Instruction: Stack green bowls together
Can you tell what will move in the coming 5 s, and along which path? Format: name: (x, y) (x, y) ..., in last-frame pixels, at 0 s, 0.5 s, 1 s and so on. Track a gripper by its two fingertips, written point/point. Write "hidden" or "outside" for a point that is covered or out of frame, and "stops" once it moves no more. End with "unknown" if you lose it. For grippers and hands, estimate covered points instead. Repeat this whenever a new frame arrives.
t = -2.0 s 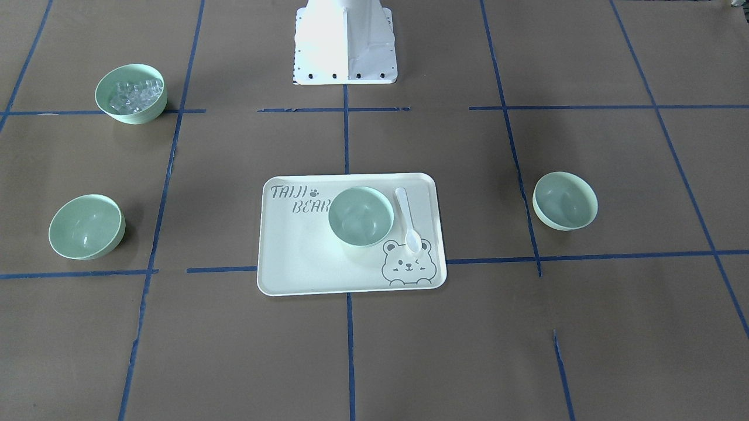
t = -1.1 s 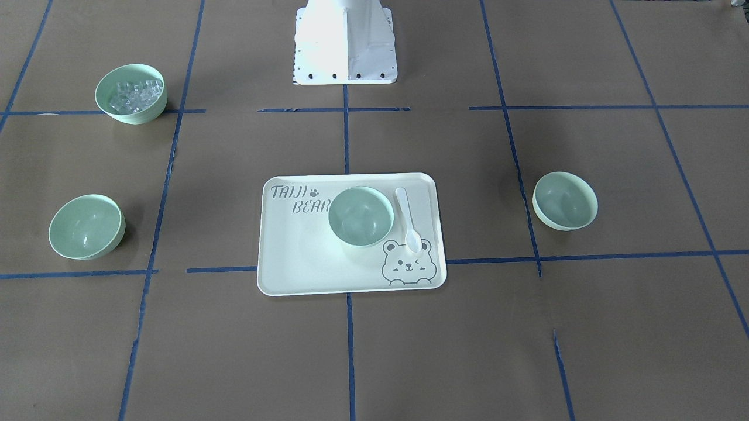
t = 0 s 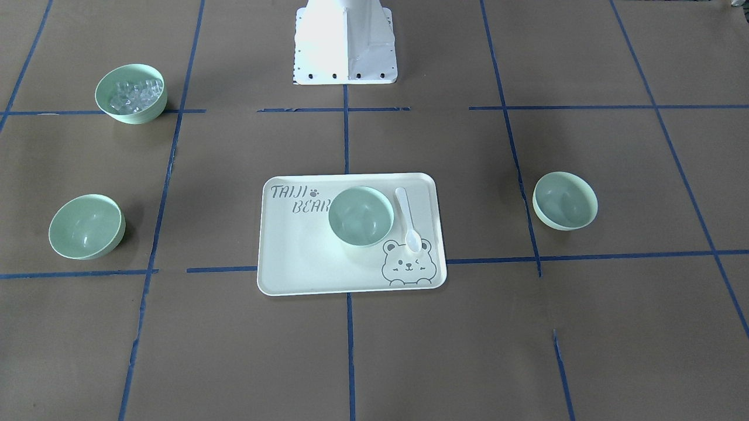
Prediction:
empty green bowl: (87, 227) (87, 227) (88, 227) (160, 218) (233, 209) (306, 201) (332, 201) (354, 203) (363, 206) (364, 210) (360, 214)
robot's right gripper: outside (62, 222)/(17, 225) (73, 229)/(34, 231) (64, 232)/(57, 232) (114, 218)/(112, 218) (273, 201)/(272, 201) (328, 205)/(326, 205) (335, 202)/(333, 201) (338, 208)/(336, 207) (339, 208)/(338, 207) (349, 209)/(323, 205)

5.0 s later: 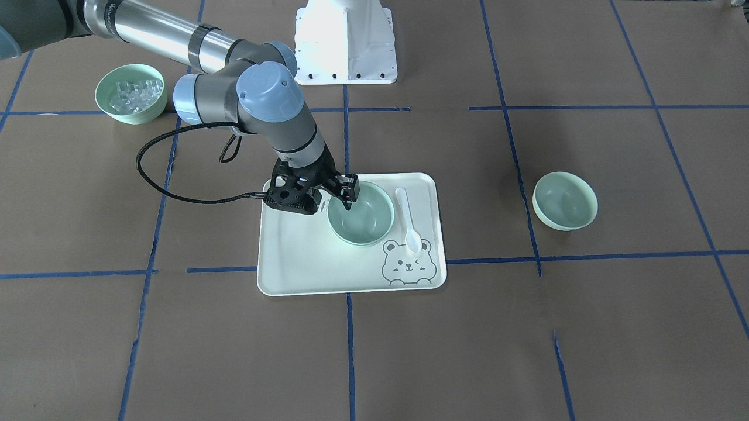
empty green bowl: (564, 201) (564, 201) (564, 201) (564, 201) (537, 201) (451, 200) (369, 200) (362, 203) stops
robot's left gripper: outside (689, 183)/(649, 176) (611, 199)/(575, 198) (598, 203)/(575, 203) (581, 204)/(577, 204) (514, 211)/(512, 211) (400, 200)/(398, 200) (389, 204)/(387, 204) stops
robot's right gripper: (349, 209)/(324, 205) (326, 209)/(285, 202) (259, 216)/(219, 210) (254, 217)/(213, 212) (253, 216)/(212, 212) (221, 220)/(180, 215) (154, 229)/(110, 227) stops

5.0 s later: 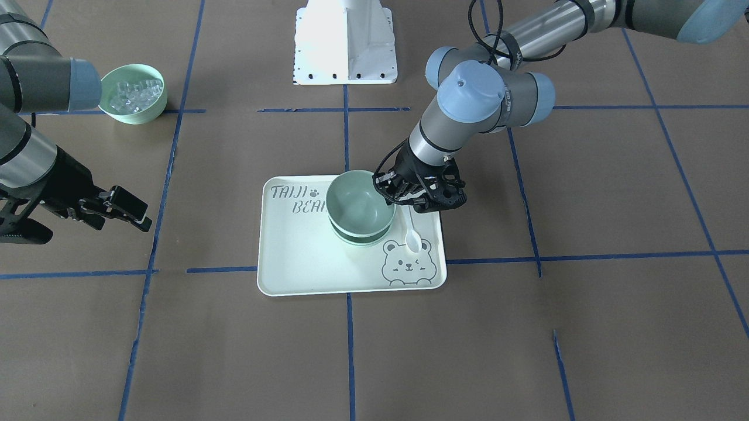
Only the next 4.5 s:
robot's left gripper: (391, 203)/(389, 203) (392, 206)/(390, 206) (402, 203)/(375, 206) (484, 204)/(443, 200) (664, 217)/(616, 204) outside outside outside outside outside
robot's right gripper: (149, 229)/(106, 228) (149, 229)/(106, 227) (149, 229)/(106, 227) (120, 233)/(76, 231) outside outside outside outside outside outside

